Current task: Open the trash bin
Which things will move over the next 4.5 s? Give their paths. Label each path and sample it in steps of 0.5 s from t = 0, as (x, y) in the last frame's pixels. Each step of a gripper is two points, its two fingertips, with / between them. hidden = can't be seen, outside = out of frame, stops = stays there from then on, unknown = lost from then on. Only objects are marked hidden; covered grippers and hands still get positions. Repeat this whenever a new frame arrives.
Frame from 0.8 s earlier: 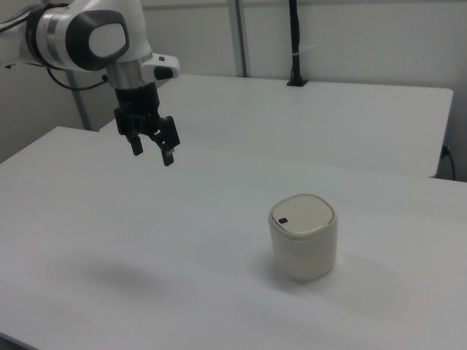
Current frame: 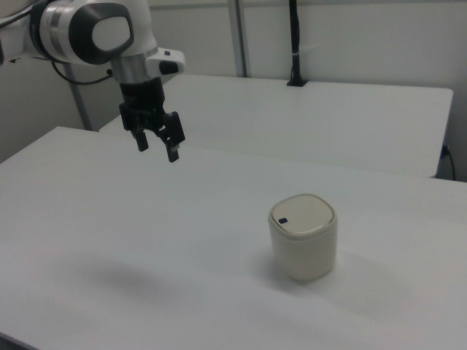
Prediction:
small cream trash bin: (303, 237) (303, 237) (303, 237) (304, 237) (306, 239) (311, 243) (316, 247) stops
gripper: (174, 160)/(147, 150) (208, 160)/(201, 156) (257, 173)/(254, 170) (286, 203)/(284, 201) (290, 210)/(289, 209) (297, 215)/(297, 214) (302, 221)/(301, 221) (298, 225)/(298, 225) (301, 233)/(301, 233) (286, 211)/(285, 210)

